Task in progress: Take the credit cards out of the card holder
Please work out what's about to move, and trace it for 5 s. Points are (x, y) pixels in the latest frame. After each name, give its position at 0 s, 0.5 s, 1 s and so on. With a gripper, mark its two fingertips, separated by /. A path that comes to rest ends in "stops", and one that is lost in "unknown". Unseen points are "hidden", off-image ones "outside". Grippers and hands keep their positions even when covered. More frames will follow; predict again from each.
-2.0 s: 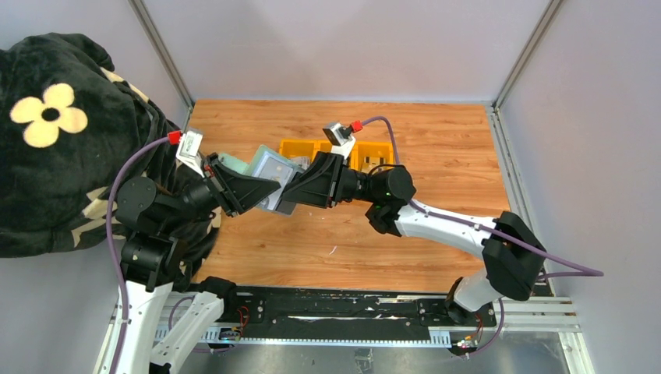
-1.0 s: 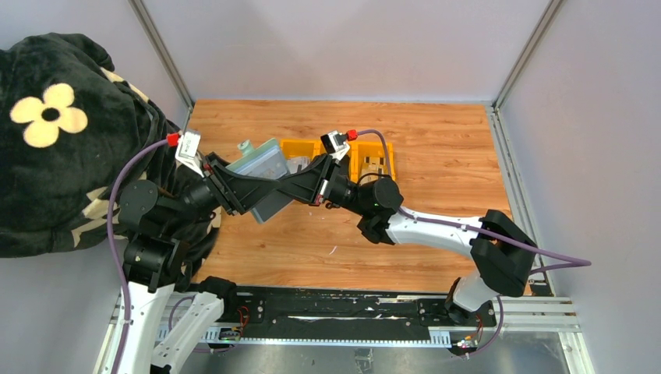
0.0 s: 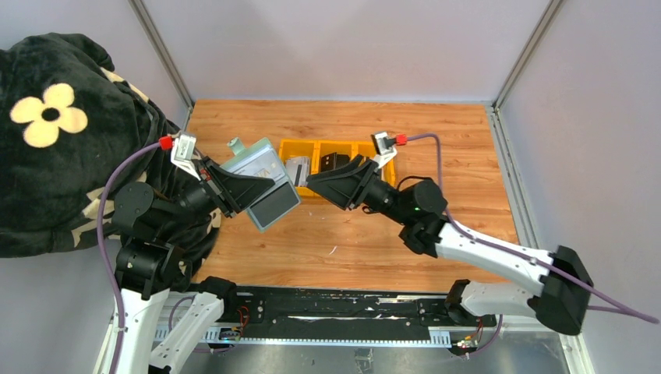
mint green card holder: (262, 184) (265, 187) (270, 192) (284, 208) (297, 227) (296, 226) (295, 216) (292, 200) (290, 197) stops
white credit card: (260, 168) (262, 172) (267, 179) (276, 201) (283, 227) (283, 228) (284, 218) (284, 202) stops
robot's left gripper: (273, 179)/(273, 180) (275, 183)/(275, 183) (275, 184)/(278, 189) (284, 202)/(287, 210) (285, 223)/(286, 229) (285, 234)/(285, 236) (287, 219)/(287, 219) (286, 201)/(286, 202) (286, 201)/(286, 201) (283, 198)/(284, 201) (286, 204)/(286, 205)
robot's right gripper: (308, 183)/(306, 178) (292, 190)/(292, 175) (283, 204)/(283, 203) (301, 216)/(301, 214) (309, 226)/(309, 224) (309, 229)/(308, 226) (323, 207)/(325, 185) (304, 217)/(303, 204) (298, 214)/(295, 205) (287, 209)/(287, 209) (294, 214)/(294, 214)

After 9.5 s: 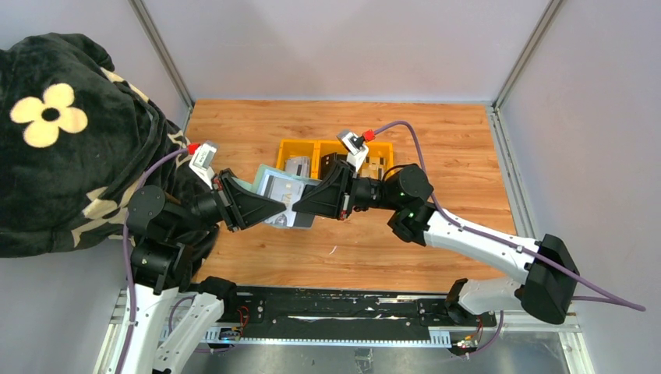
robot's left gripper: (285, 204)/(285, 205) (287, 203)/(287, 204) (284, 199)/(284, 200) (283, 198)/(283, 199) (281, 197)/(282, 202) (282, 200)/(282, 204) (282, 197)/(282, 198) (283, 196)/(283, 197) (281, 192)/(281, 193) stops

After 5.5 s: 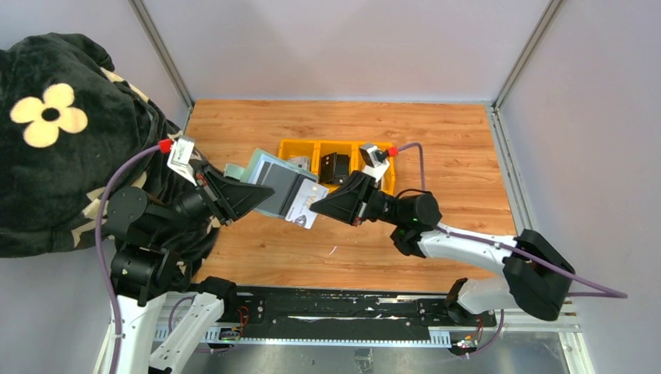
mint green card holder: (276, 186) (272, 199) (269, 211) (269, 217) (270, 223) (275, 229) (278, 236) (277, 239) (272, 229) (277, 225) (279, 234)
white credit card: (307, 204) (307, 180) (306, 159) (300, 168) (297, 172) (296, 172) (296, 172) (296, 172) (296, 172) (296, 172) hidden
robot's left gripper: (272, 187)/(272, 188) (262, 190)/(263, 191) (262, 215)/(263, 217) (261, 222)/(262, 224) (262, 225)/(263, 227) (264, 231)/(265, 233) (270, 235)/(271, 237) (271, 234)/(273, 247) (264, 224)/(271, 248) (265, 228)/(265, 229) (272, 241)/(272, 241)
robot's right gripper: (311, 205)/(311, 205) (338, 161)/(338, 161) (305, 158)/(305, 158) (294, 171)/(294, 171) (290, 167)/(301, 166) (308, 154)/(319, 137) (304, 254)/(289, 222) (280, 240)/(280, 240) (284, 224)/(284, 224) (286, 235)/(282, 219) (288, 242)/(284, 217)

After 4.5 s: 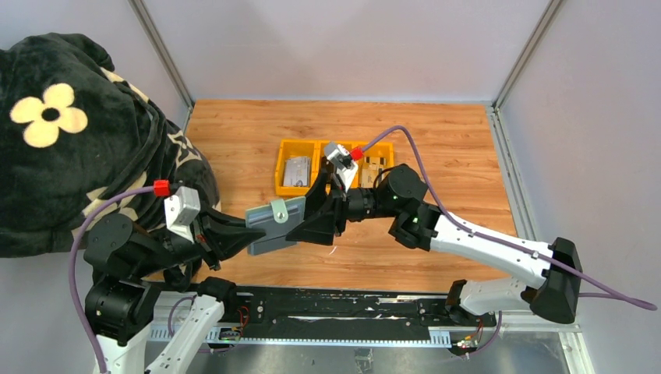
mint green card holder: (277, 225) (278, 234) (280, 241) (277, 223) (272, 205) (272, 210) (273, 218) (273, 217) (274, 217) (278, 216) (281, 215)
robot's left gripper: (265, 230)/(266, 230) (272, 241)/(272, 241) (270, 228)/(274, 251) (267, 212)/(277, 241) (270, 215)/(272, 219) (260, 207)/(261, 210) (248, 217)/(249, 220) (247, 217)/(248, 220) (245, 214)/(247, 217) (253, 216)/(262, 240) (265, 217)/(275, 244)
robot's right gripper: (286, 236)/(282, 219) (289, 243)/(284, 218) (282, 234)/(282, 234) (293, 216)/(293, 216) (291, 196)/(291, 196) (270, 211)/(276, 180) (267, 221)/(274, 192) (260, 217)/(270, 190) (259, 219)/(268, 199) (271, 218)/(271, 217) (273, 212)/(273, 212)

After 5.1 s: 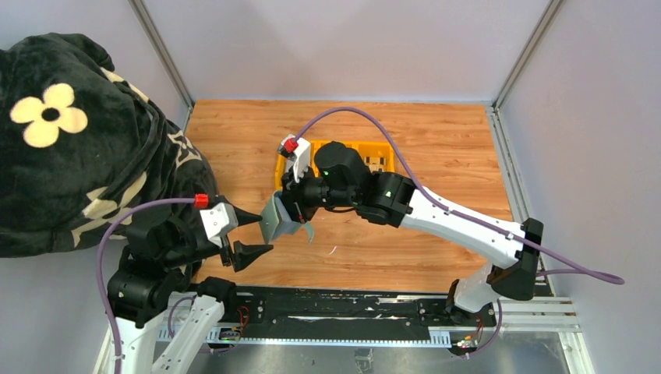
mint green card holder: (282, 216) (267, 216) (255, 212) (271, 228) (281, 240) (282, 222) (285, 198) (283, 193) (282, 195) (281, 193) (276, 190)
robot's left gripper: (265, 219)/(275, 245) (258, 209)/(274, 238) (237, 199)/(258, 220) (245, 213)/(255, 226) (267, 223)/(272, 244) (271, 236)/(271, 239) (272, 203)/(273, 206) (273, 203)/(274, 205) (275, 206)/(276, 208) (274, 203)/(274, 205) (271, 201)/(272, 203)
robot's right gripper: (271, 213)/(272, 212) (266, 206)/(267, 206) (256, 210)/(256, 210) (269, 223)/(270, 222) (283, 248)/(283, 247) (289, 250)/(288, 242) (321, 205)/(324, 182) (277, 228)/(280, 217) (287, 209)/(288, 200) (282, 199)/(283, 192) (273, 195)/(275, 191)

